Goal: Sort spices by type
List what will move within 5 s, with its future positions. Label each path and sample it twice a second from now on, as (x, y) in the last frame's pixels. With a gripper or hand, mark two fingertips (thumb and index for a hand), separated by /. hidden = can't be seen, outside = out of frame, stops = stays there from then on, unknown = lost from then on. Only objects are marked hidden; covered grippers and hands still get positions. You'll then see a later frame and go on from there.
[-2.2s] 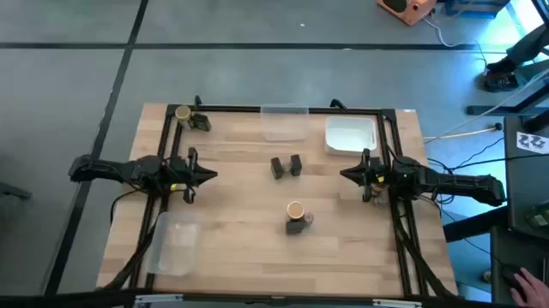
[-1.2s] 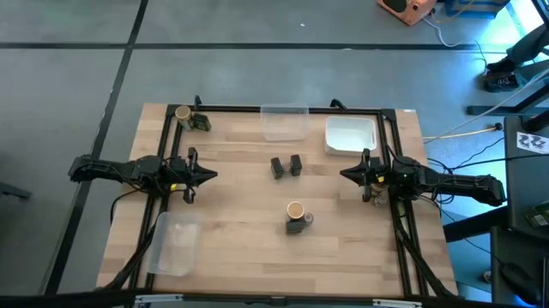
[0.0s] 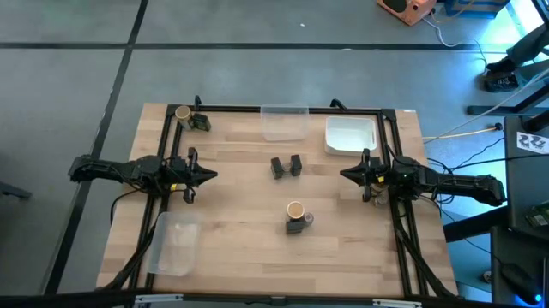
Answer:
robot's left gripper: (218, 174)/(218, 175) (218, 173)/(218, 174) (210, 159)/(210, 160) (226, 147)/(227, 148) (262, 138)/(262, 138) (284, 127)/(286, 131) (281, 122)/(285, 137) (282, 138)/(280, 155) (283, 159)/(275, 173) (281, 161)/(272, 174) (278, 164)/(273, 173)
robot's right gripper: (340, 173)/(340, 172) (341, 165)/(341, 164) (342, 161)/(342, 160) (344, 156)/(344, 155) stops

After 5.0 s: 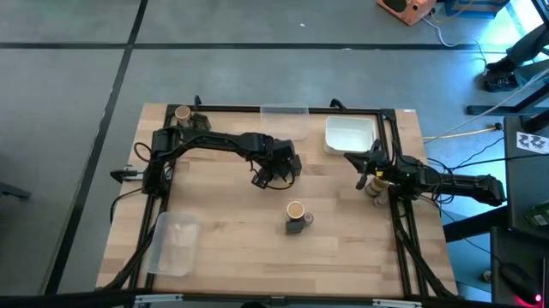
hand on the left: outside outside outside outside (250, 293)/(243, 285) (251, 290)/(243, 281) (252, 284)/(244, 274) (253, 280)/(244, 270) (253, 281)/(246, 267) outside outside
robot's left gripper: (278, 164)/(273, 173) (269, 166)/(268, 172) (274, 148)/(273, 155) (280, 113)/(281, 120) (278, 104)/(279, 110) (279, 105)/(281, 112) (275, 113)/(276, 119) (274, 112)/(276, 118) (275, 105)/(277, 116) (288, 105)/(290, 117) (300, 137)/(294, 149)

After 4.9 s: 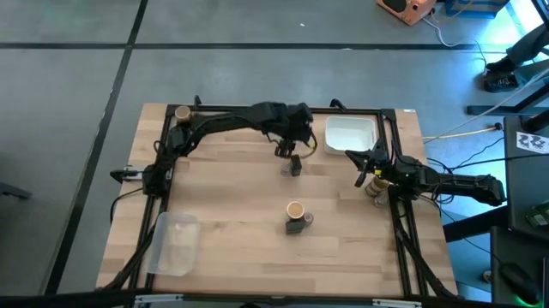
robot's left gripper: (299, 130)/(295, 143) (300, 152)/(291, 162) (301, 157)/(291, 166) (302, 154)/(293, 163) (301, 161)/(295, 168) (303, 160)/(299, 166) (306, 142)/(303, 149) (289, 115)/(289, 122) (274, 114)/(275, 120) (275, 120)/(275, 126) (274, 122)/(275, 128)

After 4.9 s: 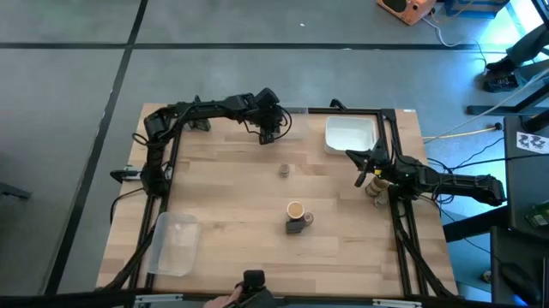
robot's left gripper: (274, 122)/(275, 128) (273, 120)/(275, 130) (280, 117)/(281, 128) (285, 158)/(285, 169) (283, 156)/(284, 167) (275, 151)/(276, 161) stops
robot's right gripper: (346, 151)/(347, 151) (346, 151)/(347, 151) (347, 151)/(347, 150) (347, 149)/(348, 149) (357, 140)/(357, 139) (362, 140)/(362, 139) (364, 158)/(364, 157) (368, 179)/(374, 172) (370, 181)/(386, 167) stops

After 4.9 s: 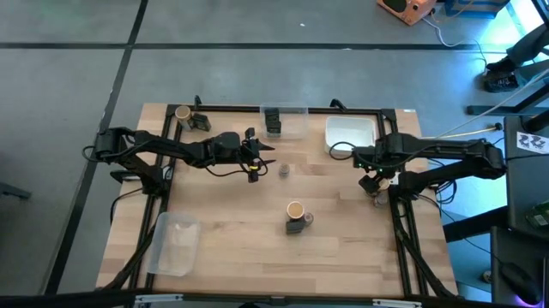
spice jar with wooden lid: (376, 188) (376, 188) (376, 188) (377, 187) (374, 179) hidden (370, 131) (364, 132) stops
robot's right gripper: (372, 185)/(388, 171) (373, 189)/(388, 176) (370, 188)/(384, 175) (372, 188)/(383, 178) (365, 180)/(375, 170) (361, 143)/(374, 135) (362, 132)/(374, 123) (355, 135)/(366, 125) (355, 134)/(364, 124) (353, 135)/(364, 122) (356, 129)/(368, 115)

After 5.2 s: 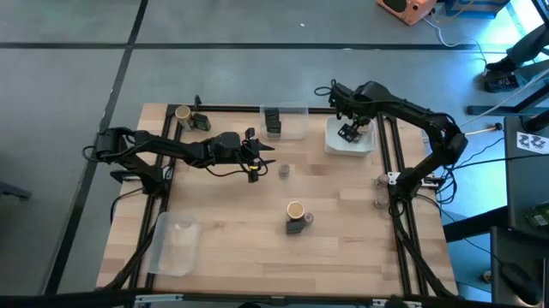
black spice box: (294, 227) (294, 227) (294, 227) (294, 227) (294, 227) (294, 227) (294, 227) (294, 227) (293, 223) (284, 207) (276, 191)
robot's left gripper: (275, 150)/(276, 160) (276, 152)/(276, 162) (276, 152)/(277, 162) (273, 134)/(276, 147) (274, 148)/(275, 163) (278, 180)/(275, 197) (279, 206)/(278, 224) (287, 220)/(288, 237) (292, 219)/(294, 235) (287, 215)/(287, 221) (271, 194)/(271, 201)
robot's right gripper: (352, 132)/(364, 118) (334, 156)/(342, 139) (331, 171)/(339, 154) (325, 164)/(333, 147) (323, 166)/(330, 149) (320, 168)/(326, 150) (320, 171)/(325, 153) (320, 175)/(324, 157) stops

